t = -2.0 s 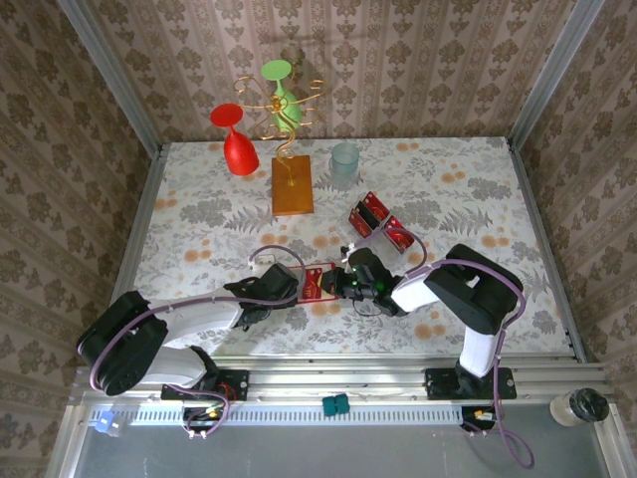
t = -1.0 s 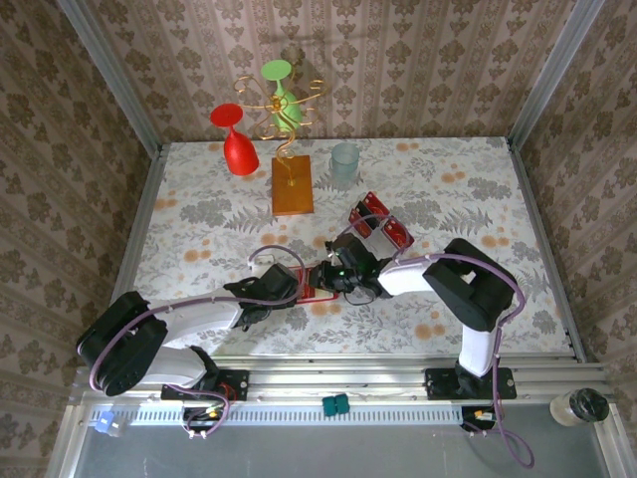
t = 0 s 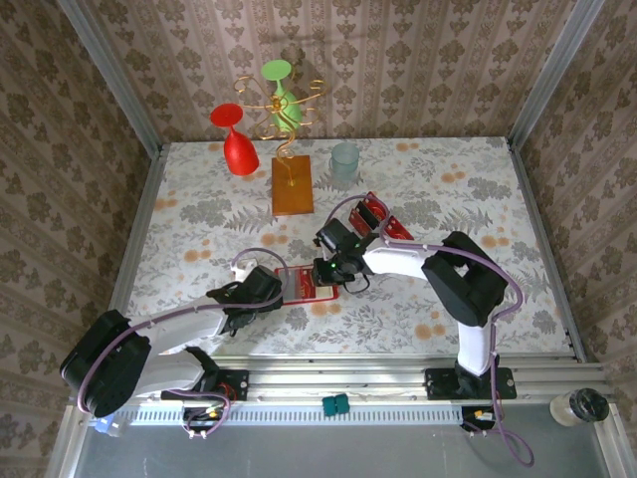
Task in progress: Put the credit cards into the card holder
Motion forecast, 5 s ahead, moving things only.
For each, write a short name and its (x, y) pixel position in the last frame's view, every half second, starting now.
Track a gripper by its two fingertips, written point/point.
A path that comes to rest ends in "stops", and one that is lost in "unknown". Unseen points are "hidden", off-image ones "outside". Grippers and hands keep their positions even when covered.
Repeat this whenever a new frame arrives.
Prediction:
red credit card: (306, 284) (297, 285) (293, 285) (290, 286) (289, 286) (288, 286) (288, 287) stops
robot's left gripper: (238, 294)/(271, 289) (238, 295)/(271, 290) (238, 295)/(271, 290) (230, 294)/(263, 286) (229, 297)/(262, 289) (230, 296)/(263, 289) (230, 296)/(263, 289) (230, 296)/(263, 289) (230, 296)/(263, 289) (232, 290)/(266, 282) (240, 280)/(274, 273)
robot's right gripper: (315, 281)/(319, 281) (307, 282)/(310, 282) (299, 284)/(302, 283) (301, 279)/(304, 278) (300, 285)/(302, 284) (294, 288)/(295, 287) (294, 284)/(296, 283) (300, 285)/(302, 285) (295, 287)/(297, 287) (304, 275)/(320, 272) (326, 281)/(343, 277)

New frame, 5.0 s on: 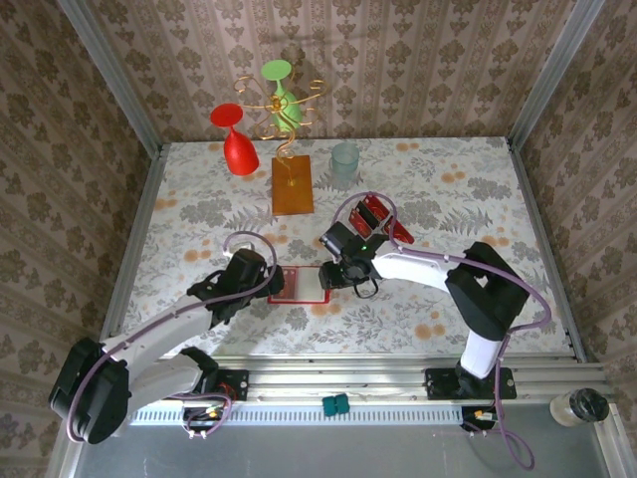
red card holder: (300, 285) (312, 290) (317, 290) (317, 290) (315, 290) (315, 288) (320, 286) stops
red credit card: (284, 284) (296, 291) (301, 292) (301, 292) (299, 292) (299, 291) hidden hidden hidden hidden hidden
robot's left gripper: (240, 280)/(274, 273) (259, 275)/(291, 271) (272, 275)/(303, 270) (278, 275)/(308, 270) (280, 275)/(311, 270) (285, 270)/(315, 265) (306, 267)/(334, 262) (314, 269)/(342, 265) (325, 275)/(354, 272) (317, 265)/(345, 260) (263, 256)/(290, 246)
robot's right gripper: (327, 281)/(343, 277) (348, 283)/(349, 283) (348, 289)/(360, 287) (349, 288)/(353, 288) (345, 291)/(346, 291) (344, 292)/(345, 292) (340, 291)/(344, 291) (363, 266)/(370, 267) (383, 264)/(391, 266) (374, 262)/(382, 263) (309, 267)/(316, 266)

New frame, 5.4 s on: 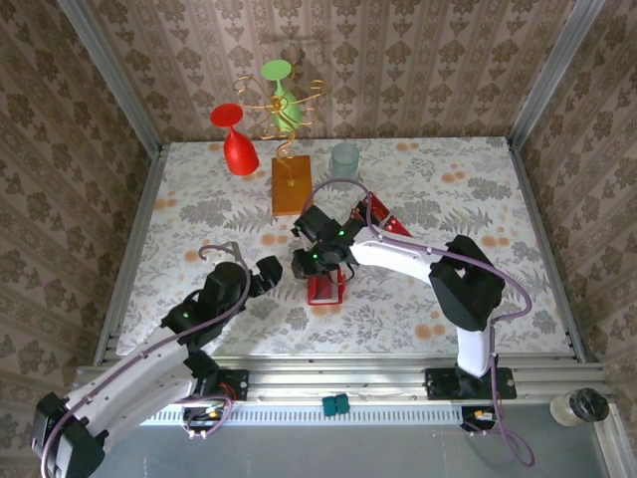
robot's left gripper: (244, 273)/(273, 260) (256, 279)/(288, 272) (276, 276)/(308, 275) (282, 278)/(314, 279) (283, 279)/(316, 281) (284, 278)/(317, 283) (283, 278)/(317, 283) (283, 278)/(317, 283) (283, 278)/(317, 283) (281, 279)/(315, 283) (279, 282)/(313, 285)
robot's right gripper: (298, 272)/(304, 270) (327, 282)/(332, 282) (330, 285)/(335, 284) (330, 285)/(335, 285) (333, 277)/(338, 277) (346, 268)/(355, 268) (346, 277)/(354, 276) (346, 277)/(347, 277) (330, 279)/(330, 279) stops

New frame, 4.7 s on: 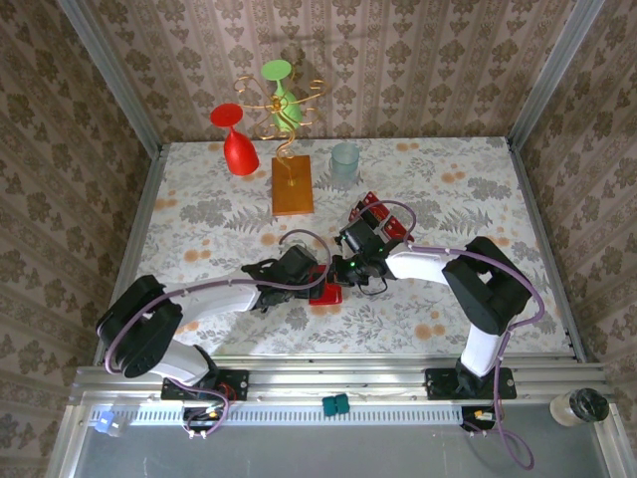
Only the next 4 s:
robot's left gripper: (282, 277)/(316, 281) (279, 282)/(313, 285) (275, 278)/(310, 280) (250, 260)/(286, 257) (209, 249)/(248, 246) (170, 242)/(209, 235) (182, 235)/(218, 233) (191, 230)/(226, 230) (188, 226)/(223, 225)
robot's right gripper: (329, 281)/(329, 281) (326, 280)/(331, 281) (322, 275)/(339, 278) (350, 234)/(376, 240) (414, 246)/(450, 254) (457, 225)/(493, 240) (448, 218)/(483, 227) (435, 225)/(470, 229) (429, 216)/(464, 219)

